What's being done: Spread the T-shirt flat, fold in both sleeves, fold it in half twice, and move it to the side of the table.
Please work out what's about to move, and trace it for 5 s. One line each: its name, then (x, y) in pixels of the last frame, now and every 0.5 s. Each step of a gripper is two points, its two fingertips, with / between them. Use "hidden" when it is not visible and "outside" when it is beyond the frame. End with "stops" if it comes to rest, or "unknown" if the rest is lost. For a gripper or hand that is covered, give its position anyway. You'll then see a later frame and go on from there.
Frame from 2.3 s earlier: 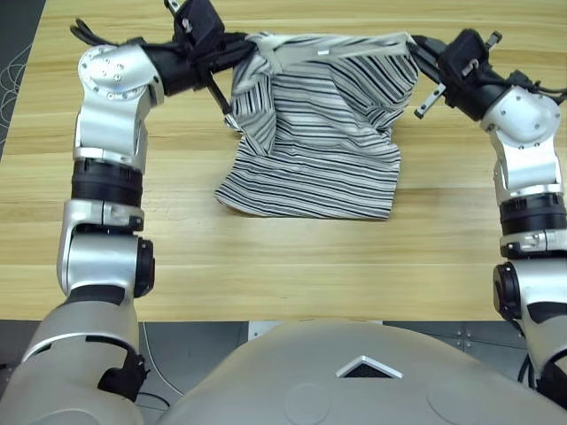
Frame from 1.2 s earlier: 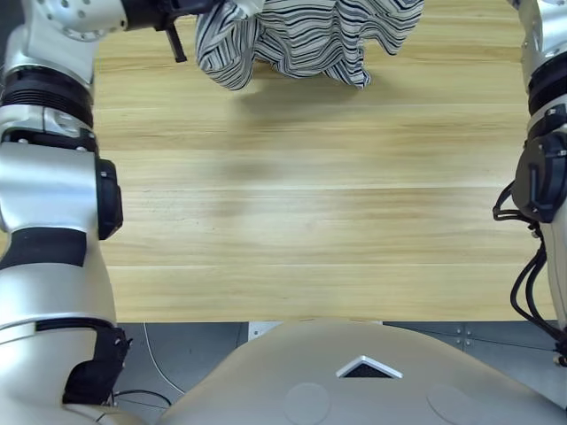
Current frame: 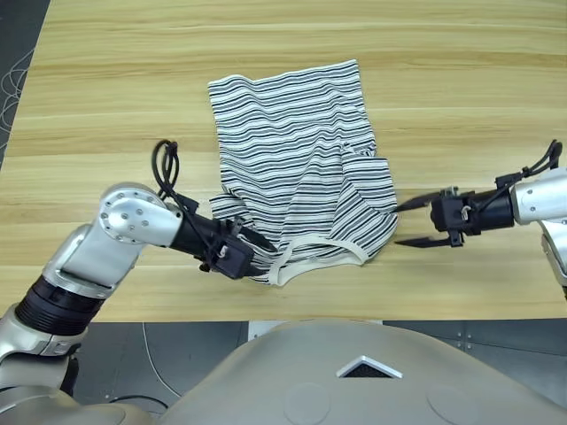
black-and-white striped T-shirt: (299, 173) (301, 169) (306, 170) (319, 188) (307, 190) (307, 190) (307, 190) (307, 190) (309, 189) stops
left gripper: (276, 251)/(267, 273) (263, 215)/(255, 237) (244, 188)/(239, 209) (215, 199)/(215, 220) (199, 205)/(198, 228) (188, 202)/(192, 222) (182, 197)/(187, 214) (189, 213)/(192, 222) (199, 216)/(203, 221) (214, 212)/(218, 218) (231, 208)/(235, 215)
right gripper: (391, 211)/(394, 243) (384, 184)/(382, 213) (388, 172)/(383, 199) (423, 179)/(415, 205) (423, 139)/(411, 166) (420, 139)/(407, 166) (418, 145)/(405, 172) (419, 147)/(406, 174) (419, 147)/(406, 174) (414, 152)/(402, 179) (409, 157)/(398, 184)

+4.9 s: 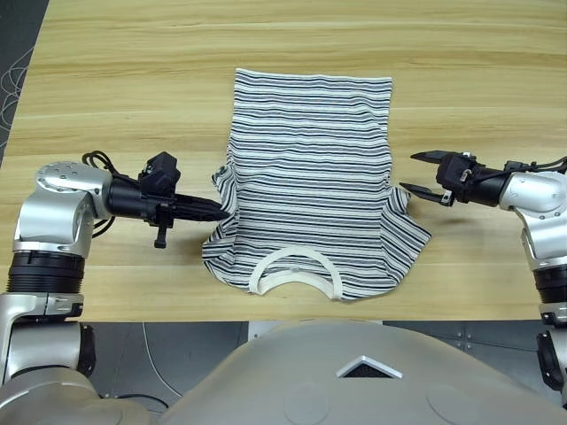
left gripper: (226, 209)/(230, 215) (252, 205)/(255, 216) (259, 173)/(261, 193) (242, 137)/(248, 160) (251, 145)/(258, 169) (261, 149)/(268, 173) (261, 149)/(268, 173) (259, 149)/(266, 173) (255, 157)/(263, 179) (239, 199)/(247, 205) (222, 241)/(232, 231)
right gripper: (410, 157)/(399, 183) (406, 160)/(395, 187) (408, 158)/(397, 184) (438, 205)/(431, 222) (422, 221)/(418, 237) (422, 227)/(417, 239) (420, 229)/(416, 235) (405, 207)/(401, 214) (377, 211)/(373, 216) (391, 244)/(386, 236) (405, 276)/(399, 255)

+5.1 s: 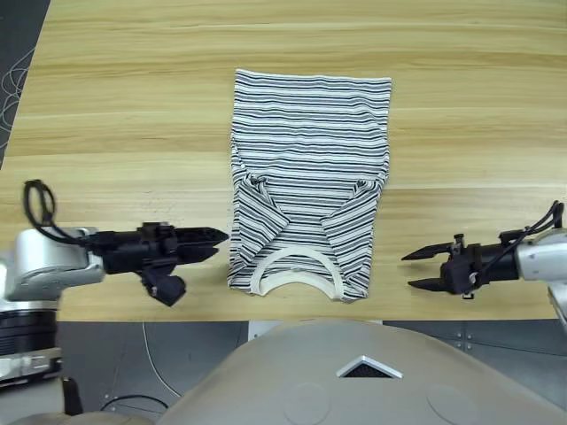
black-and-white striped T-shirt: (308, 182) (308, 182) (309, 180) (309, 175) (310, 171) (310, 171) (310, 171) (309, 170) (306, 166) (305, 161) (305, 160)
left gripper: (219, 250)/(229, 236) (230, 266)/(238, 254) (239, 272)/(245, 260) (244, 260)/(250, 251) (249, 249)/(254, 242) (251, 215)/(254, 216) (253, 182)/(254, 190) (255, 150)/(254, 163) (252, 123)/(252, 135) (246, 109)/(248, 120) (238, 111)/(244, 124)
right gripper: (408, 282)/(401, 259) (378, 280)/(371, 261) (360, 276)/(353, 261) (359, 269)/(352, 258) (357, 263)/(352, 256) (369, 220)/(365, 221) (381, 178)/(378, 186) (385, 139)/(383, 153) (359, 120)/(355, 131) (355, 99)/(353, 109) (374, 92)/(368, 101)

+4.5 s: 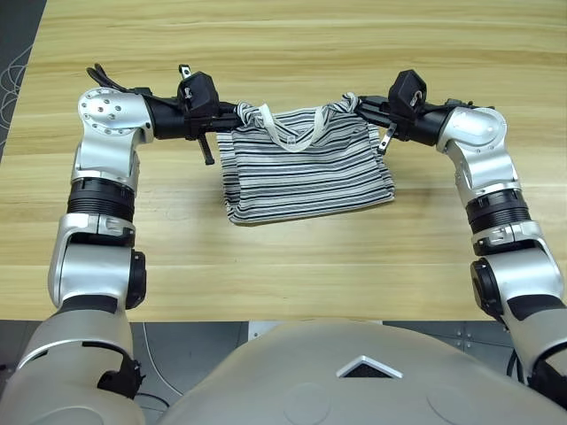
black-and-white striped T-shirt: (305, 161) (305, 160) (305, 160) (314, 173) (320, 174) (322, 166) (361, 163) (336, 164) (318, 160) (342, 153) (367, 145)
left gripper: (246, 109)/(248, 120) (238, 111)/(244, 124) (230, 99)/(237, 111) (234, 84)/(242, 98) (239, 79)/(247, 93) (242, 81)/(249, 95) (244, 82)/(251, 96) (245, 86)/(252, 100) (250, 94)/(257, 109) (259, 104)/(265, 119) (267, 114)/(272, 129)
right gripper: (355, 99)/(353, 109) (374, 92)/(368, 101) (368, 111)/(362, 120) (386, 160)/(383, 171) (369, 170)/(367, 182) (324, 151)/(322, 162) (343, 142)/(341, 154) (323, 143)/(320, 155) (326, 140)/(322, 151) (380, 135)/(376, 145) (434, 129)/(430, 138)

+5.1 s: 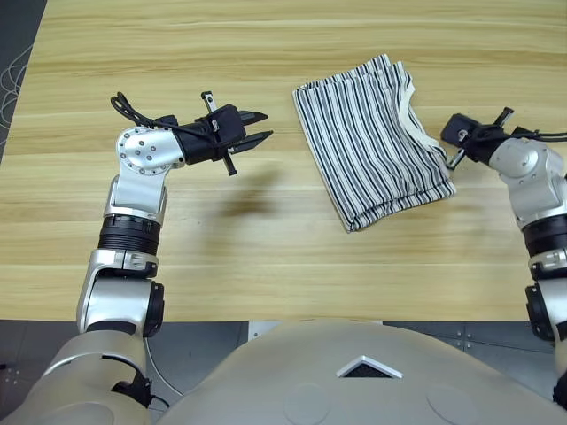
black-and-white striped T-shirt: (372, 143) (357, 154) (357, 154) (357, 154) (356, 154) (356, 154) (356, 153) (350, 157) (334, 180) (322, 212) (319, 199)
left gripper: (268, 116)/(274, 131) (265, 121)/(270, 136) (266, 160)/(271, 168) (278, 227)/(288, 206) (306, 222)/(313, 200) (321, 216)/(327, 197) (319, 208)/(324, 197) (307, 212)/(312, 207) (283, 232)/(288, 227) (268, 268)/(272, 262) (263, 237)/(267, 229)
right gripper: (445, 128)/(441, 137) (416, 167)/(412, 179) (459, 140)/(451, 146) (421, 220)/(413, 192) (406, 216)/(397, 190) (397, 212)/(388, 193) (395, 208)/(388, 200) (388, 216)/(381, 211) (380, 239)/(374, 233) (382, 264)/(375, 255) (371, 216)/(363, 204)

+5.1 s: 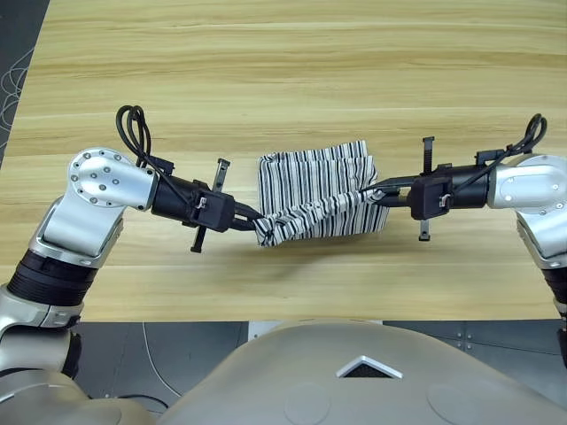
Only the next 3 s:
black-and-white striped T-shirt: (319, 194) (318, 190) (323, 180) (331, 171) (329, 160) (408, 139) (532, 135)
left gripper: (262, 228)/(267, 219) (262, 195)/(264, 186) (257, 149)/(260, 158) (253, 134)/(258, 143) (248, 109)/(254, 118) (166, 65)/(177, 67) (60, 50)/(74, 42)
right gripper: (368, 203)/(360, 190) (356, 176)/(353, 164) (363, 153)/(364, 133) (373, 149)/(381, 117) (352, 148)/(365, 103) (398, 151)/(415, 121) (521, 142)/(544, 129)

